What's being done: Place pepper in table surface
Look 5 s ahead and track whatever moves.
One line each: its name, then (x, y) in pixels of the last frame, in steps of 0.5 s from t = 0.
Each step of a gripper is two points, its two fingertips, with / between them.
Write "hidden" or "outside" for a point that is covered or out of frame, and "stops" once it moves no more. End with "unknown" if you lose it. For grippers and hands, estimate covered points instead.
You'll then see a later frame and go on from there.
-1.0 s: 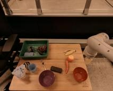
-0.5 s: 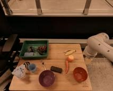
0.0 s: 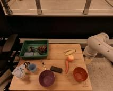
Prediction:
robot's right gripper: (86, 65)/(84, 55) (86, 65)/(84, 55) (86, 65)/(84, 55) (86, 65)/(81, 55) (79, 63)/(71, 55) (79, 63)/(71, 55) (74, 64)/(66, 58) (71, 66)/(64, 60) (70, 68)/(62, 62) (69, 69)/(63, 64) (66, 67)/(65, 66)

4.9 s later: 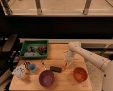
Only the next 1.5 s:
long red chili pepper: (65, 66) (64, 65) (62, 55) (60, 52)
robot's right gripper: (67, 67)/(64, 66) (65, 65)/(65, 65) (63, 56)/(63, 56) (60, 52)/(60, 52)

